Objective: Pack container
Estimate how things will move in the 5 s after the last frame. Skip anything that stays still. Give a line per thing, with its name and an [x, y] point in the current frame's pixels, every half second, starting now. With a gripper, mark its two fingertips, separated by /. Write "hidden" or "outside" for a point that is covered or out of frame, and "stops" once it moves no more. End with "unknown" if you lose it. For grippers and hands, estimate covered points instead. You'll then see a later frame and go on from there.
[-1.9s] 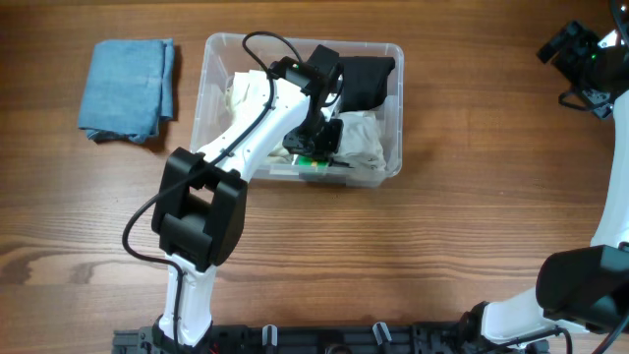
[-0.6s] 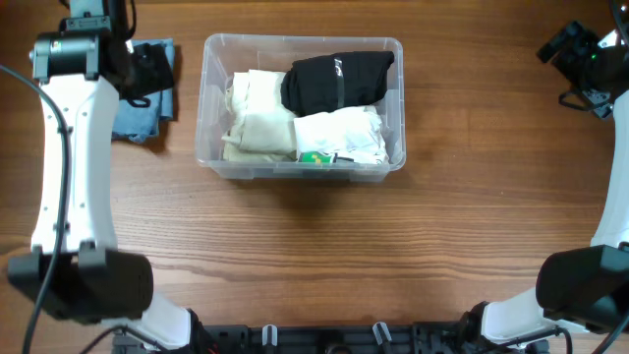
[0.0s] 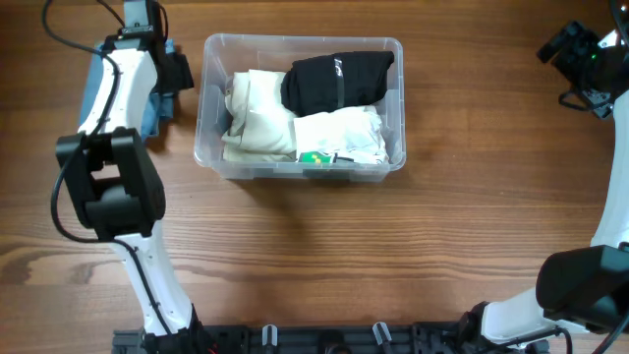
folded blue denim cloth: [128, 89] [126, 89] [125, 88] [120, 79] [106, 69] [146, 72] [177, 77] [187, 81] [230, 98] [231, 97] [246, 104]
robot's left gripper: [144, 90]/[181, 83] [140, 93]/[175, 89] [151, 92]/[159, 91] [141, 89]/[141, 89] [108, 55]/[108, 55] [152, 70]/[152, 70] [176, 68]/[177, 68] [202, 60]/[203, 60] [234, 79]/[234, 79] [222, 83]/[230, 81] [212, 79]/[232, 72]

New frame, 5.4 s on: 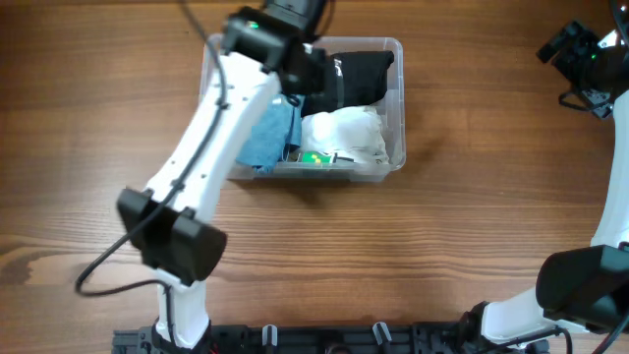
folded blue denim cloth: [265, 114] [260, 111] [253, 106] stops
robot's left gripper: [294, 80]/[308, 82] [296, 88]/[312, 93] [288, 82]/[304, 85] [302, 81]/[303, 81] [265, 71]/[265, 71] [275, 87]/[275, 87] [269, 105]/[269, 105] [289, 123]/[289, 123] [287, 118]/[293, 118] [253, 123]/[282, 123] [271, 144]/[271, 144]

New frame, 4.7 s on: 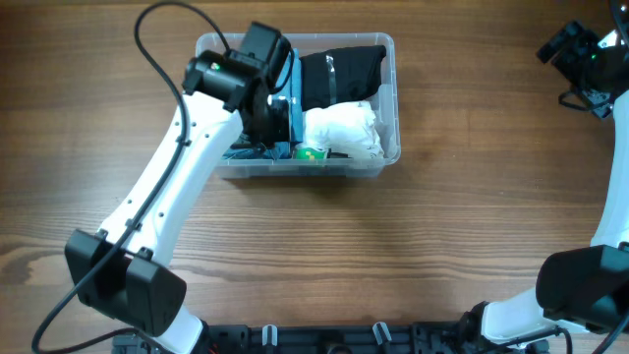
robot's left gripper: [265, 138]/[266, 138] [275, 144]/[275, 144] [275, 148]/[275, 148] [241, 122]/[295, 118] [250, 132]/[305, 135] [191, 96]/[253, 116] [167, 134]/[228, 155] [154, 172]/[209, 175] [157, 185]/[208, 183] [163, 189]/[212, 187] [163, 189]/[212, 187]

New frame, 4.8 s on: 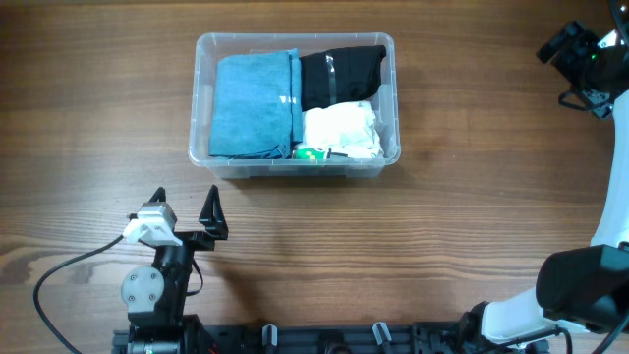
robot's right gripper: [547, 49]/[587, 88] [542, 48]/[583, 86] [556, 45]/[616, 69] [468, 159]/[525, 151] [447, 180]/[498, 173] [444, 183]/[493, 178] [439, 186]/[492, 175] stops

